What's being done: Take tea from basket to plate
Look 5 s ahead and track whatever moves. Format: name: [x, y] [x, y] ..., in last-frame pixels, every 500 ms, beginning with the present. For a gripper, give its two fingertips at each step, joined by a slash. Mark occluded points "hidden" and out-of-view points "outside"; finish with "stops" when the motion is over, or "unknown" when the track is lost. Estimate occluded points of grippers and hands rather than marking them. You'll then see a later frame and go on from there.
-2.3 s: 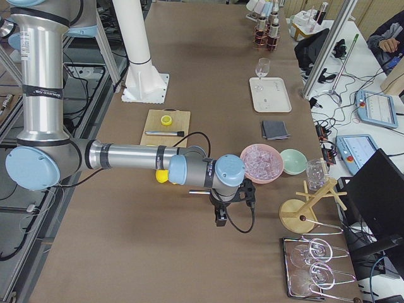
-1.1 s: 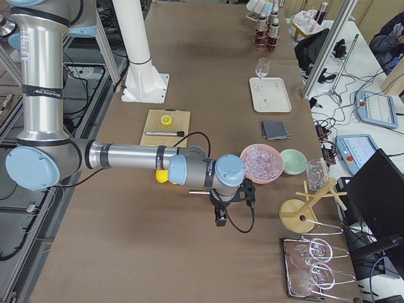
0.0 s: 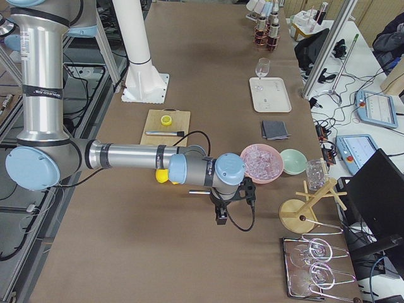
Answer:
copper wire bottle basket: [267, 32] [267, 32] [267, 32] [267, 32] [267, 32] [267, 32] [267, 32] [267, 32] [266, 30] [266, 29] [261, 21]
tea bottle with white cap: [273, 35] [273, 35] [273, 35] [273, 35] [273, 35] [273, 35] [273, 35] [273, 35] [273, 34] [272, 32] [268, 24]
tea bottle with white cap: [261, 30] [261, 30] [261, 30] [261, 30] [261, 30] [261, 30] [261, 30] [261, 30] [260, 28] [260, 25] [255, 17]
tea bottle with white cap: [272, 26] [272, 26] [272, 26] [272, 26] [272, 26] [272, 26] [272, 26] [272, 26] [272, 24] [272, 22] [268, 15]
robot's left gripper: outside outside outside outside outside outside/[281, 0] [270, 1]/[278, 2] [270, 1]/[278, 2] [272, 2]/[276, 2] outside outside

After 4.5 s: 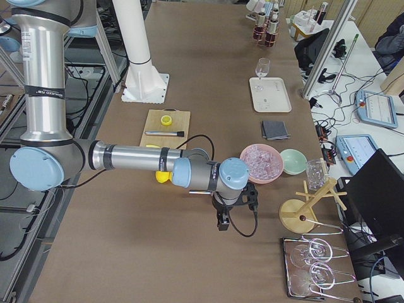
copper wire bottle basket: [266, 28] [261, 20] [249, 17] [243, 22] [234, 31] [224, 43] [214, 56] [210, 63] [208, 68] [206, 74] [201, 79]
tea bottle with white cap: [272, 32] [267, 23] [255, 20] [250, 25] [243, 35] [232, 49] [222, 64] [219, 70] [217, 76] [215, 81] [210, 87]
tea bottle with white cap: [259, 25] [254, 17] [242, 12] [235, 18] [227, 28] [216, 41] [205, 54] [202, 60] [200, 66] [197, 72] [193, 77]
tea bottle with white cap: [272, 21] [267, 14] [256, 10] [250, 15] [241, 24] [231, 36] [221, 49] [218, 55] [216, 60] [213, 65] [210, 71]
robot's left gripper: outside outside outside outside outside [228, 10]/[232, 10] [219, 26]/[222, 26] [217, 30]/[221, 30] [213, 36]/[218, 36] [209, 41]/[213, 42] [205, 47]/[209, 47]

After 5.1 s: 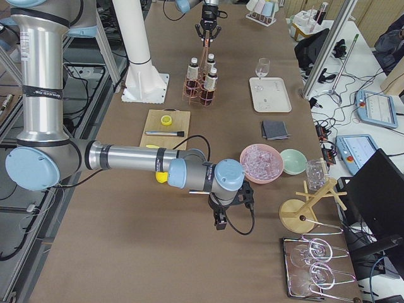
robot's right gripper: [213, 201]/[217, 224] [212, 202]/[216, 224] [213, 201]/[217, 224] [214, 200]/[219, 223] [225, 181]/[229, 202] [235, 148]/[238, 166] [236, 114]/[233, 129] [231, 87]/[226, 98] [227, 73]/[220, 82] [222, 69]/[216, 77] [217, 72]/[212, 79]

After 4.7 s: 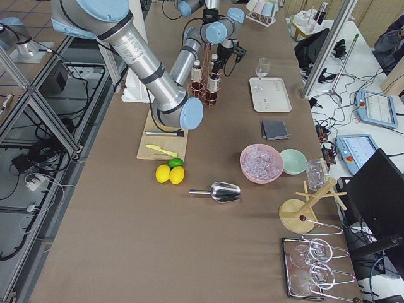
copper wire bottle basket: [205, 82] [205, 82] [205, 82] [205, 82] [204, 82] [204, 81] [203, 81] [204, 80] [205, 79] [208, 77] [212, 75]
tea bottle with white cap: [212, 89] [212, 89] [213, 88] [213, 88] [213, 86] [209, 84] [207, 80] [210, 72] [222, 74] [240, 81] [258, 87]
tea bottle with white cap: [196, 80] [196, 80] [196, 80] [196, 80] [196, 80] [196, 79] [195, 78] [196, 78] [196, 77] [199, 76] [203, 73]
robot's left gripper: [206, 51]/[210, 51] [206, 51]/[210, 51] [206, 51]/[210, 51] [206, 51]/[210, 51] [206, 51]/[210, 51] [206, 51]/[210, 51] [206, 51]/[210, 51] [206, 51]/[210, 51] [206, 51]/[210, 51] [208, 48]/[212, 48] [211, 42]/[215, 42]
robot's right gripper: [220, 69]/[214, 78] [217, 72]/[211, 79] [215, 73]/[211, 78] [215, 74]/[212, 78] [215, 73]/[212, 77] [213, 73]/[211, 76] [207, 65]/[205, 69] [209, 55]/[207, 59] [221, 55]/[219, 59] [245, 68]/[244, 71] [261, 73]/[261, 77]

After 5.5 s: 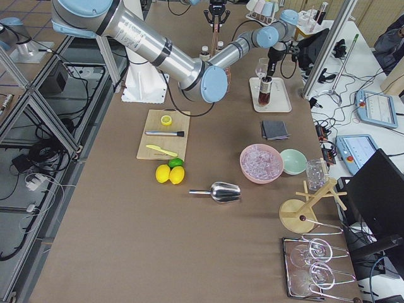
copper wire bottle basket: [213, 67] [222, 56] [215, 48] [214, 42] [220, 36] [230, 31] [240, 28] [247, 27] [253, 26] [260, 24] [264, 25]
tea bottle with white cap: [205, 65] [213, 53] [207, 45] [207, 40] [212, 34] [222, 29] [231, 25] [238, 24] [245, 23] [253, 22] [257, 24]
tea bottle with white cap: [219, 60] [227, 47] [221, 42] [220, 36] [226, 31] [236, 26] [245, 23] [253, 23] [259, 21] [265, 18] [268, 19]
robot's left gripper: [215, 33]/[219, 33] [220, 21]/[225, 21] [216, 13]/[220, 13] [213, 8]/[217, 8] [221, 4]/[225, 4] outside outside outside outside outside outside
robot's right gripper: [267, 76]/[267, 79] [272, 79]/[271, 83] [272, 76]/[272, 80] [273, 75]/[273, 78] [273, 75]/[273, 80] [273, 66]/[273, 76] [266, 67]/[265, 79] [252, 88]/[252, 102] [239, 109]/[240, 123] [233, 132]/[234, 149] [223, 159]/[225, 177]

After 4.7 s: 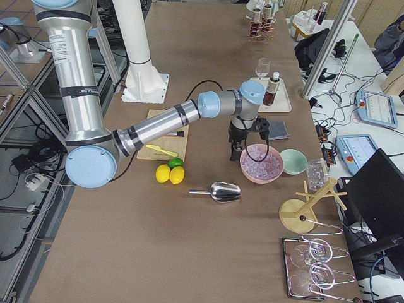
copper wire bottle basket: [262, 24] [265, 26] [267, 28] [268, 29] stops
tea bottle with white cap: [255, 22] [257, 24] [260, 27] [261, 28] stops
tea bottle with white cap: [267, 18] [269, 20] [271, 21] [272, 23] stops
robot's left gripper: outside outside outside outside outside outside outside outside outside outside/[244, 2] outside/[234, 1]
robot's right gripper: [231, 142]/[232, 159] [221, 166]/[223, 186] [213, 188]/[217, 210] [213, 196]/[217, 219] [216, 197]/[219, 220] [218, 196]/[221, 219] [218, 196]/[221, 219] [219, 195]/[222, 217] [219, 193]/[222, 216] stops

